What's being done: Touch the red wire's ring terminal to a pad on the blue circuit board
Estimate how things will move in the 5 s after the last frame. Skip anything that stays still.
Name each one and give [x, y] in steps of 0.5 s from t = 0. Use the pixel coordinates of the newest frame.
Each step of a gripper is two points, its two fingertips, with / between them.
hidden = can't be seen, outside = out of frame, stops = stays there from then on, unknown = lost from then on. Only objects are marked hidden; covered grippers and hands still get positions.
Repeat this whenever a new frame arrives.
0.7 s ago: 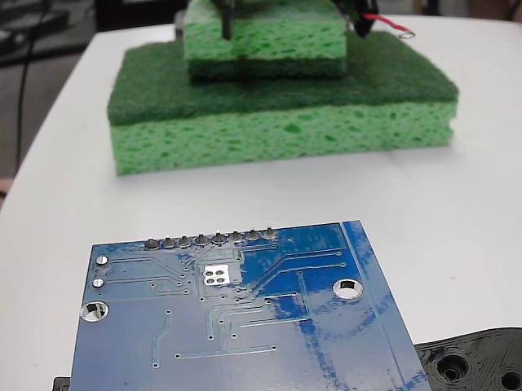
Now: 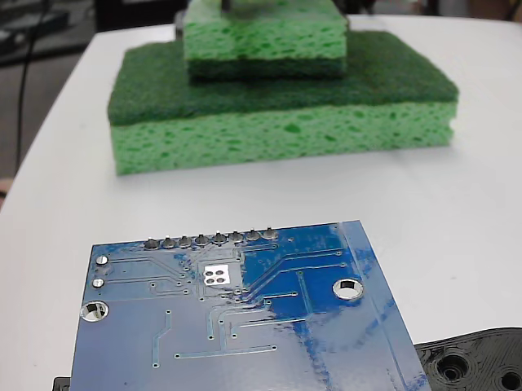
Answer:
red wire with ring terminal: hidden hidden [251, 28] [223, 142] [213, 204] [214, 222] hidden hidden hidden hidden [392, 27]
black gripper: [355, 0]/[226, 10] [275, 2]/[134, 4] [208, 21]/[54, 19] [194, 105]/[15, 111] [189, 152]/[2, 170] [190, 165]/[3, 192] outside outside outside [387, 7]/[259, 11] [365, 37]/[230, 38]

